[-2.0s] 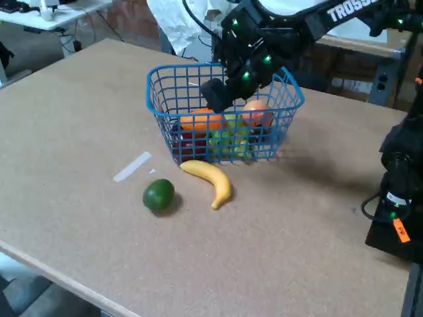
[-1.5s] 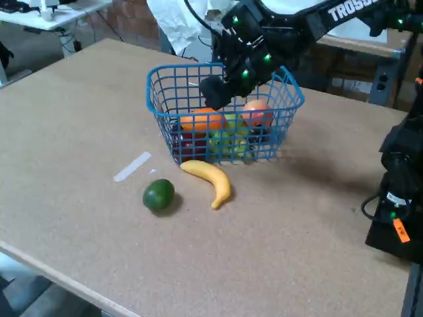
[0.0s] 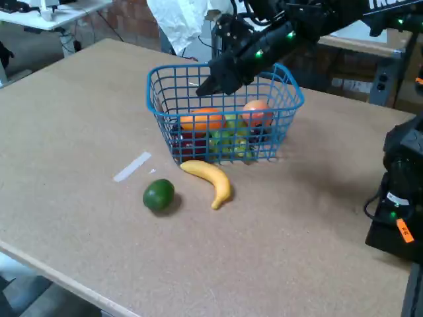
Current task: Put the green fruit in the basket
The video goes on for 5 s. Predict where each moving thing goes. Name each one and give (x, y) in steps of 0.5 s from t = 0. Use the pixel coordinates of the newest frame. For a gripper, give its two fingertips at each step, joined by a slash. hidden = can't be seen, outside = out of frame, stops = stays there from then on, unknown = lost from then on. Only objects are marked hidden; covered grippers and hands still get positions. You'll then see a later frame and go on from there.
gripper: (197, 94)/(202, 91) (190, 110)/(194, 107) (186, 149)/(193, 144) (166, 158)/(192, 153) (162, 162)/(196, 170) (151, 177)/(183, 191) (153, 174)/(184, 191) (145, 186)/(177, 199) (144, 192)/(179, 200) (152, 189)/(185, 195) (156, 189)/(175, 192)

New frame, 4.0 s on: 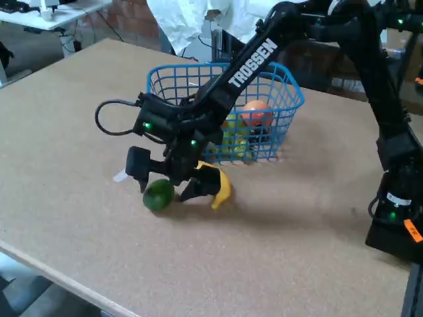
green lime: (159, 195) (161, 194) (163, 193) (167, 172) (174, 119) (180, 67) (210, 32) (243, 26) (236, 58) (235, 60) (244, 90)
gripper: (144, 192)/(179, 200) (152, 189)/(185, 195) (156, 189)/(175, 192) (148, 190)/(167, 190) (128, 163)/(143, 158) (138, 72)/(151, 66) (202, 29)/(218, 29) (235, 24)/(252, 24) (228, 57)/(245, 56) (226, 59)/(243, 58) (222, 63)/(247, 59)

